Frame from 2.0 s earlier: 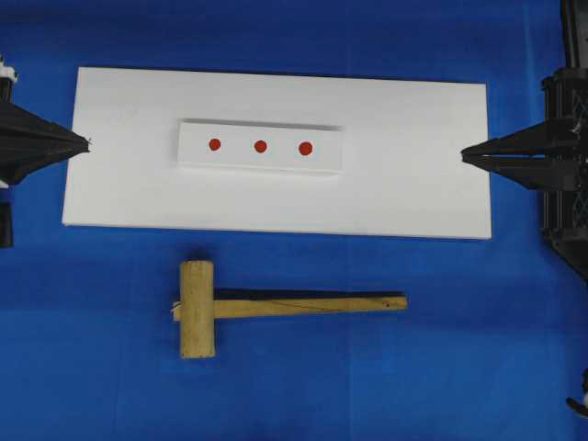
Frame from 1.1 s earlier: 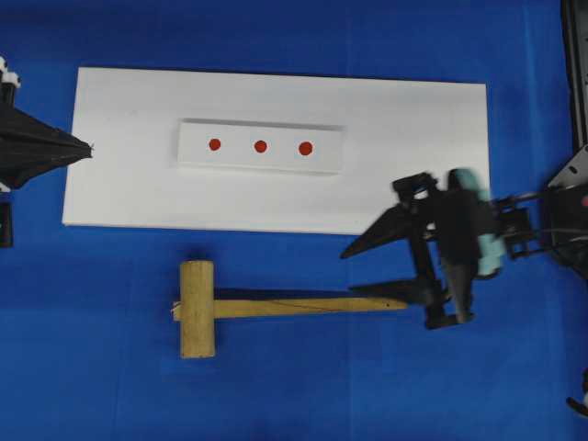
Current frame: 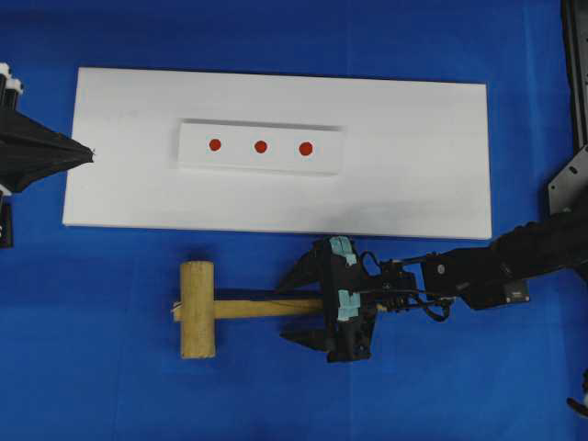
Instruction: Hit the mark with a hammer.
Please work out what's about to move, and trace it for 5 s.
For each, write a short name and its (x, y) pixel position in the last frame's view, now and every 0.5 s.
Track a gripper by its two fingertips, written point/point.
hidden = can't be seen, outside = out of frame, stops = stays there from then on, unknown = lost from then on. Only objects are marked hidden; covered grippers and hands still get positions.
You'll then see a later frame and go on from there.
wooden mallet: (290, 308) (290, 308) (292, 312) (291, 278) (285, 214) (280, 179) (276, 147) stops
left gripper: (94, 152)/(94, 161) (94, 152)/(94, 161) (94, 153)/(94, 162) (95, 154)/(95, 162) (95, 155)/(95, 163) (95, 156)/(95, 164) (96, 156)/(96, 164) (96, 156)/(96, 164) (102, 121)/(96, 173) (132, 118)/(139, 178) (163, 122)/(173, 179)
right gripper: (275, 291)/(280, 334) (275, 294)/(277, 317) (273, 299)/(277, 321) (276, 266)/(279, 288) (269, 202)/(272, 223) (263, 165)/(267, 188) (258, 129)/(264, 155) stops

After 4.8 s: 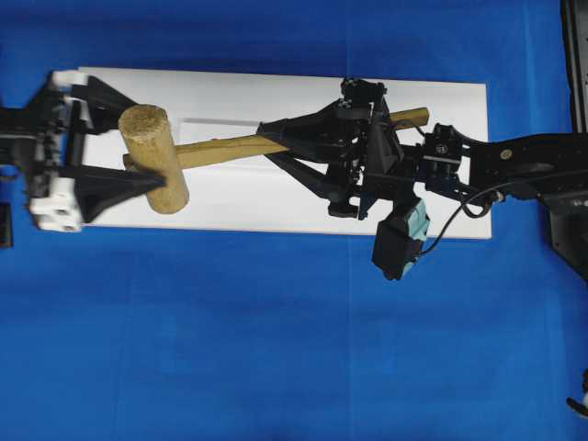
wooden mallet: (277, 148) (275, 148) (274, 149) (269, 149) (273, 153) (273, 156) (274, 161) (274, 164) (274, 168) (280, 172) (304, 170)
left gripper: (152, 117)/(165, 181) (181, 131)/(186, 177) (197, 139)/(197, 175) (194, 140)/(193, 176) (192, 145)/(191, 184) (192, 148)/(191, 187) (193, 152)/(191, 191) (193, 154)/(191, 194) (192, 153)/(189, 197) (171, 140)/(167, 203) (110, 136)/(103, 198)
right gripper: (257, 130)/(264, 154) (257, 132)/(264, 156) (256, 132)/(263, 156) (257, 116)/(259, 162) (270, 124)/(275, 181) (277, 130)/(280, 186) (267, 140)/(271, 193) (263, 150)/(265, 184) (260, 159)/(261, 177) (268, 164)/(269, 180) (293, 162)/(293, 178)

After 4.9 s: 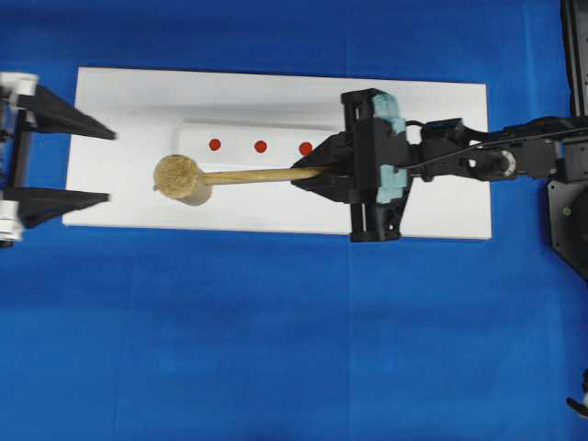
wooden mallet: (303, 175) (306, 155) (308, 145) (308, 143) (309, 140) (335, 132) (355, 138) (360, 141) (371, 143) (387, 148) (402, 153)
left gripper: (116, 136)/(109, 198) (87, 138)/(81, 198) (76, 139)/(70, 198) stops
right gripper: (291, 166)/(291, 182) (299, 147)/(298, 163) (303, 139)/(301, 154) (304, 137)/(302, 152) (305, 135)/(304, 150) (331, 127)/(326, 143) (351, 133)/(345, 149) (354, 137)/(349, 153) (366, 138)/(360, 154) (383, 144)/(377, 159) (400, 150)/(393, 164)

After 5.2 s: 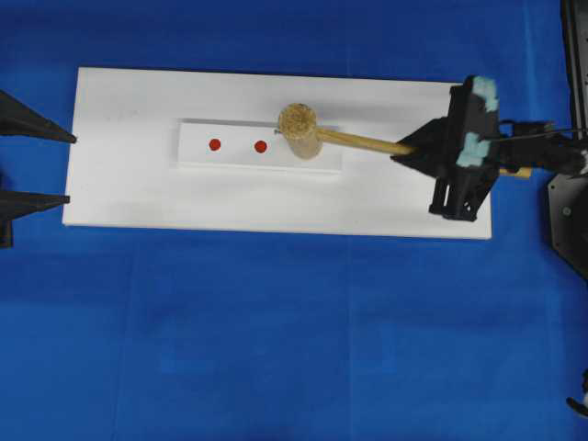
wooden mallet: (404, 147) (395, 137) (340, 143) (314, 151) (288, 159) (278, 161) (278, 159) (278, 158) (273, 162) (268, 165) (268, 154)
left gripper: (77, 140)/(71, 199) (77, 140)/(71, 199) (76, 134)/(72, 194) (95, 132)/(92, 192) (115, 130)/(113, 190) (144, 131)/(143, 186) (179, 135)/(179, 180) (206, 139)/(207, 176) (202, 142)/(203, 177) (198, 145)/(201, 178) (193, 147)/(199, 171)
right gripper: (397, 142)/(390, 158) (389, 133)/(382, 150) (337, 139)/(330, 156) (311, 145)/(306, 163) (286, 152)/(281, 169) (276, 154)/(272, 171) (276, 153)/(272, 170) (276, 152)/(272, 169) (270, 153)/(274, 177) (268, 133)/(266, 186) (263, 136)/(264, 189)

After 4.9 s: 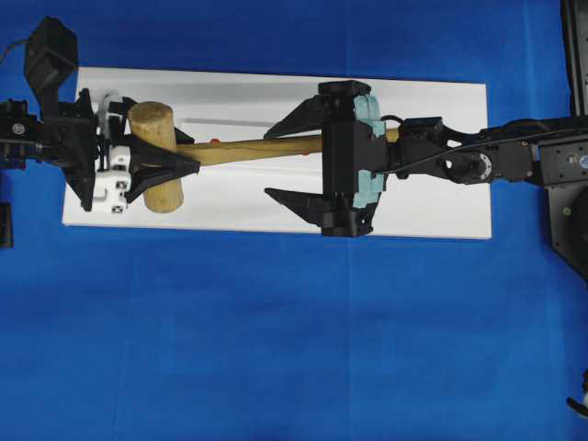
wooden mallet: (268, 149) (268, 172) (269, 171) (270, 173) (272, 174) (289, 174) (318, 175) (325, 187) (317, 238) (309, 289) (300, 309)
left gripper: (194, 141)/(199, 167) (191, 170)/(199, 185) (192, 169)/(201, 184) (193, 168)/(203, 184) (195, 166)/(205, 185) (182, 166)/(192, 186) (155, 167)/(164, 187) (136, 157)/(140, 183) (136, 136)/(140, 176) (136, 115)/(139, 169) (135, 113)/(138, 169)
right gripper: (264, 137)/(265, 190) (263, 133)/(264, 187) (258, 150)/(260, 182) (256, 159)/(260, 182) (257, 161)/(260, 184) (274, 162)/(276, 184) (301, 164)/(302, 186) (309, 176)/(310, 198) (303, 228)/(303, 249) (298, 279)/(297, 300) (288, 298)/(287, 319)

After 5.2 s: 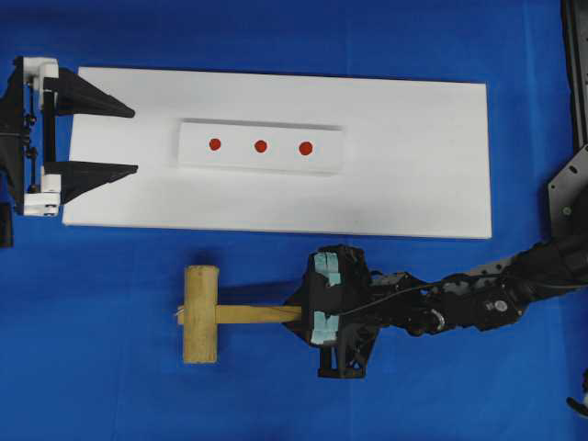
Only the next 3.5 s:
left gripper: (135, 114)/(138, 169) (135, 114)/(138, 169) (135, 114)/(138, 169) (135, 114)/(138, 169) (133, 116)/(137, 170) (127, 121)/(131, 174) (113, 126)/(114, 182) (92, 134)/(90, 191)
right gripper: (284, 303)/(283, 324) (284, 305)/(283, 325) (284, 305)/(283, 325) (282, 293)/(283, 341) (284, 275)/(287, 331) (324, 203)/(325, 264) (390, 136)/(386, 196) (441, 142)/(438, 199)

